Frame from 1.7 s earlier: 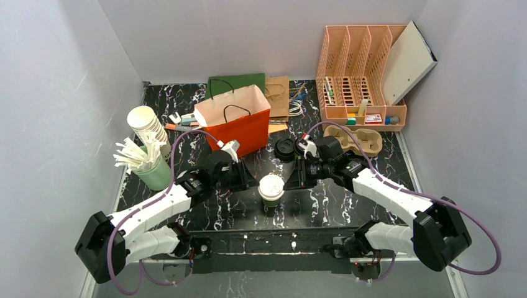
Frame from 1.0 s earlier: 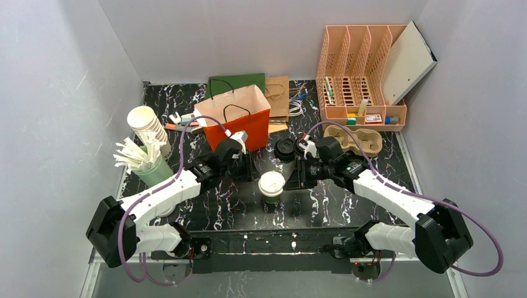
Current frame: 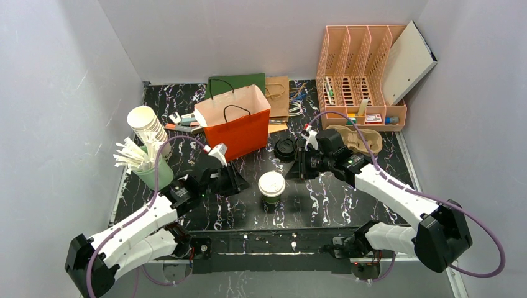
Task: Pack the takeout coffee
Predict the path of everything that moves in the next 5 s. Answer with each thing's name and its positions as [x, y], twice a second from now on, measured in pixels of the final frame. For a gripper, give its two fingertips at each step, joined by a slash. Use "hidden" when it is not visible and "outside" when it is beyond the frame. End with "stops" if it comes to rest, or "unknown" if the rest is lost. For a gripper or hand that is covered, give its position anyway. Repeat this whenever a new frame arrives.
left gripper: [246, 189]/[249, 184] [251, 193]/[255, 189] [253, 193]/[257, 189] [256, 192]/[260, 188] [257, 193]/[261, 189] [259, 193]/[263, 189] [259, 192]/[263, 187] [259, 189]/[263, 185] [259, 188]/[262, 183] [259, 185]/[262, 180] [259, 182]/[263, 178]

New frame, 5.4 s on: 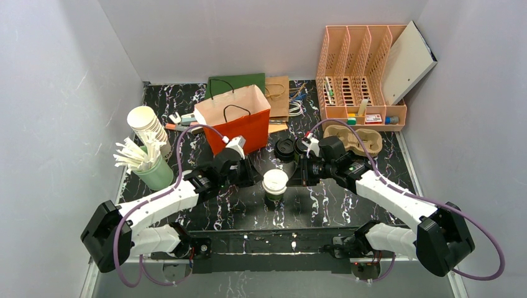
left gripper: [259, 181]/[263, 176] [259, 179]/[263, 174] [259, 176]/[263, 170] [260, 172]/[263, 167] [255, 177]/[259, 172] [259, 193]/[263, 188] [262, 193]/[266, 187] [264, 192]/[267, 185] [263, 191]/[267, 185] [271, 184]/[276, 175] [279, 178]/[285, 167]
right gripper: [287, 185]/[288, 180] [286, 186]/[288, 181] [288, 186]/[290, 180] [290, 185]/[291, 180] [291, 179]/[292, 174] [291, 177]/[292, 171] [289, 176]/[291, 170] [289, 176]/[291, 170] [289, 175]/[291, 169] [292, 174]/[294, 167] [295, 172]/[297, 166]

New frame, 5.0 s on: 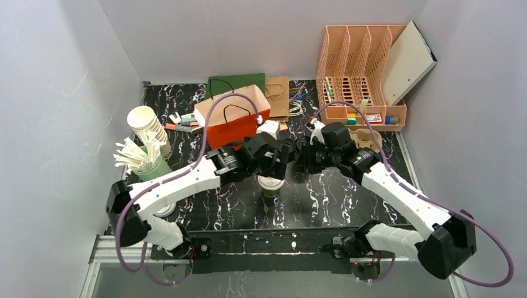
left gripper: [279, 178]/[285, 166] [285, 184]/[291, 172] [284, 185]/[291, 173] [282, 184]/[289, 171] [281, 182]/[288, 170] [280, 180]/[287, 169] [280, 181]/[287, 169] [280, 181]/[287, 170] [282, 182]/[289, 170] [284, 183]/[292, 171] [284, 185]/[294, 171]
right gripper: [295, 172]/[296, 165] [297, 175]/[299, 169] [297, 175]/[299, 169] [297, 177]/[299, 170] [296, 177]/[298, 171] [296, 177]/[297, 171] [293, 181]/[295, 175] [291, 184]/[292, 179] stops

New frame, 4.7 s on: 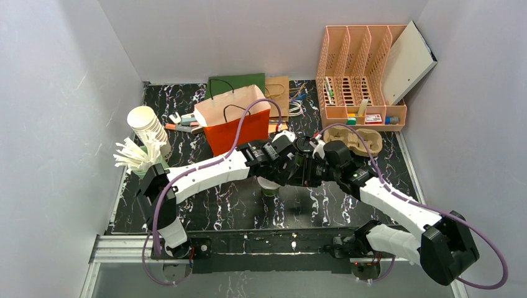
right gripper: [287, 184]/[290, 179] [289, 182]/[291, 176] [291, 180]/[292, 174] [291, 181]/[293, 175] [291, 181]/[293, 175] [296, 184]/[298, 178] [291, 189]/[294, 185] [282, 193]/[285, 188] [279, 193]/[283, 188] [277, 191]/[281, 186] [276, 190]/[280, 185]

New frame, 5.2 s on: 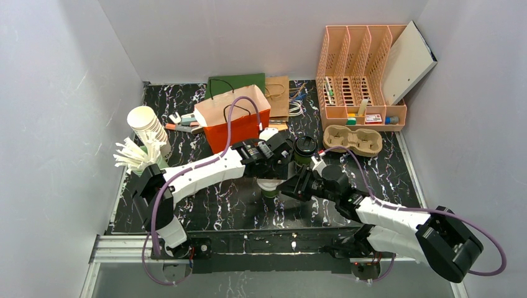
green coffee cup with white lid: [269, 182] [266, 180] [266, 180] [266, 180] [266, 180] [266, 180] [266, 180] [266, 180] [266, 180] [267, 176] [275, 173]
left gripper: [278, 179]/[287, 174] [275, 177]/[285, 171] [268, 176]/[278, 171] [245, 178]/[246, 159] [221, 176]/[214, 144] [220, 175]/[216, 143] [220, 175]/[217, 142] [221, 175]/[217, 142] [221, 173]/[218, 140] [225, 169]/[221, 137] [216, 140]/[219, 125]
right gripper: [277, 190]/[280, 185] [278, 186]/[281, 181] [281, 182]/[285, 176] [272, 181]/[282, 175] [259, 186]/[278, 178] [259, 186]/[278, 177] [259, 185]/[278, 177] [259, 185]/[278, 177] [259, 185]/[278, 177] [259, 182]/[278, 174] [270, 179]/[288, 172]

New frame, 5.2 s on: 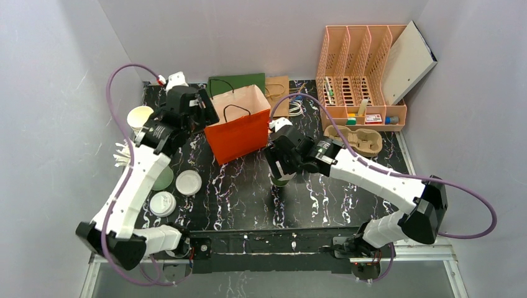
green coffee cup with white lid: [280, 171] [284, 155] [290, 138] [285, 124] [275, 114] [265, 109] [252, 118] [245, 128] [239, 137] hidden hidden
orange paper bag: [236, 123] [236, 123] [239, 123] [239, 130] [236, 139] [236, 140] [237, 141] [238, 145] [240, 148] stops
left gripper: [211, 125]/[217, 119] [204, 126]/[209, 119] [205, 122]/[210, 116] [203, 125]/[209, 120] [201, 129]/[207, 126] [202, 129]/[209, 126] [205, 127]/[211, 124] [207, 124]/[214, 121] [210, 121]/[217, 118] [212, 121]/[220, 117] [215, 122]/[222, 117]
right gripper: [275, 177]/[292, 171] [280, 166]/[296, 160] [289, 151]/[304, 142] [288, 140]/[298, 122] [281, 133]/[288, 105] [269, 128]/[278, 101] [253, 134]/[262, 111] [247, 142]/[256, 121] [241, 149]/[251, 131] [242, 156]/[254, 140] [243, 162]/[256, 150]

